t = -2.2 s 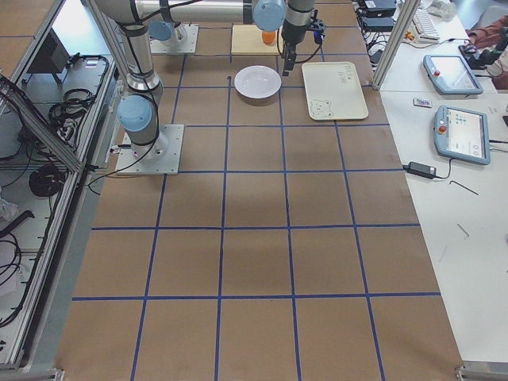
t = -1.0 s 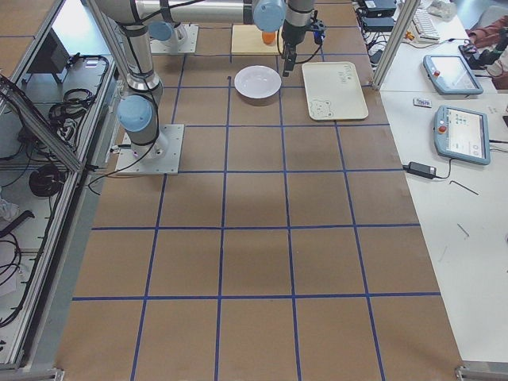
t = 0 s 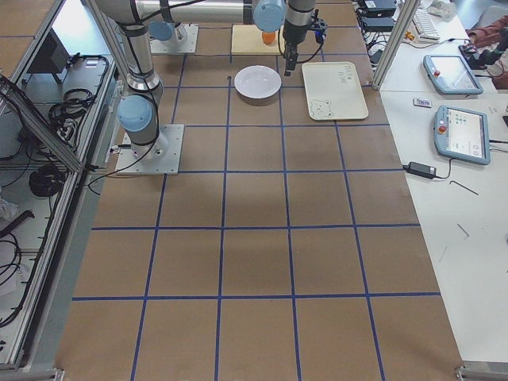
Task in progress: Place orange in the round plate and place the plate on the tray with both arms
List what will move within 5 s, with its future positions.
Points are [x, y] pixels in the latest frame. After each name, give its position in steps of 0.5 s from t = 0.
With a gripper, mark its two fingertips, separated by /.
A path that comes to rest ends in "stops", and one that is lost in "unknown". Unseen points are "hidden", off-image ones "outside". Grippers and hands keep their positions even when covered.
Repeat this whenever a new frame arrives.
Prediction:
orange: [268, 36] [268, 36] [268, 36] [268, 36] [268, 36] [268, 36] [265, 45] [261, 63] [256, 79] stops
robot's left gripper: outside [268, 1]/[269, 11] [266, 16]/[266, 28] [270, 27]/[269, 39] [270, 31]/[269, 40] [269, 30]/[268, 39] [263, 46]/[264, 56] [255, 69]/[258, 78] [257, 69]/[260, 81] [263, 45]/[266, 56] [268, 9]/[272, 18]
robot's right gripper: [286, 59]/[287, 76] [286, 59]/[287, 76] [286, 59]/[287, 76] [286, 60]/[287, 76] [286, 60]/[287, 76] [286, 60]/[287, 76] [286, 60]/[287, 76] [286, 61]/[287, 77] [286, 61]/[287, 77] [287, 65]/[288, 81] [290, 82]/[290, 99]

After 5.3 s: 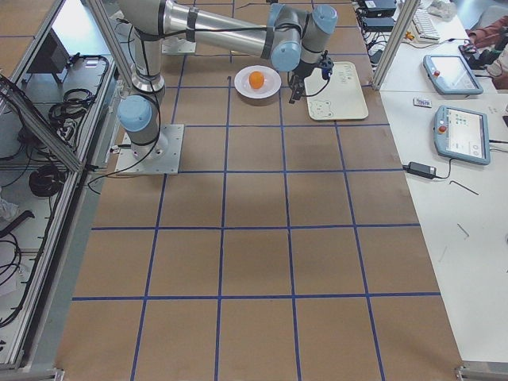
white round plate: [257, 82] [257, 82] [257, 82] [257, 82] [257, 82] [257, 82] [258, 80] [259, 79] [278, 67] [297, 59] [315, 66]
robot's left gripper: outside/[270, 3] outside stops
robot's right gripper: [292, 89]/[291, 106] [287, 92]/[287, 111] [278, 88]/[279, 106] [270, 90]/[271, 104] [265, 86]/[268, 100] [264, 85]/[267, 98] [264, 88]/[266, 95] [267, 90]/[267, 91] [284, 80]/[284, 81] [304, 70]/[304, 71] [327, 77]/[327, 78]

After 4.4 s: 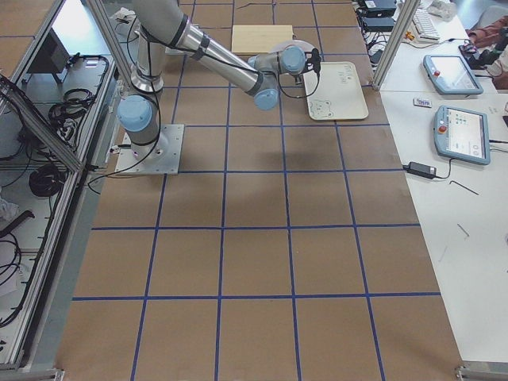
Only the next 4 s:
orange: hidden hidden [331, 68] [330, 70] [328, 73] hidden hidden hidden [325, 76]
white round plate: [293, 57] [311, 65] [327, 72] [329, 76] [332, 80] stops
robot's right gripper: [298, 70]/[298, 72] [323, 74]/[323, 76] [332, 87]/[332, 88] [335, 92]/[335, 93] [336, 93]/[336, 95] [338, 90]/[337, 103] [340, 88]/[340, 106] [319, 71]/[318, 89] [295, 60]/[294, 76]

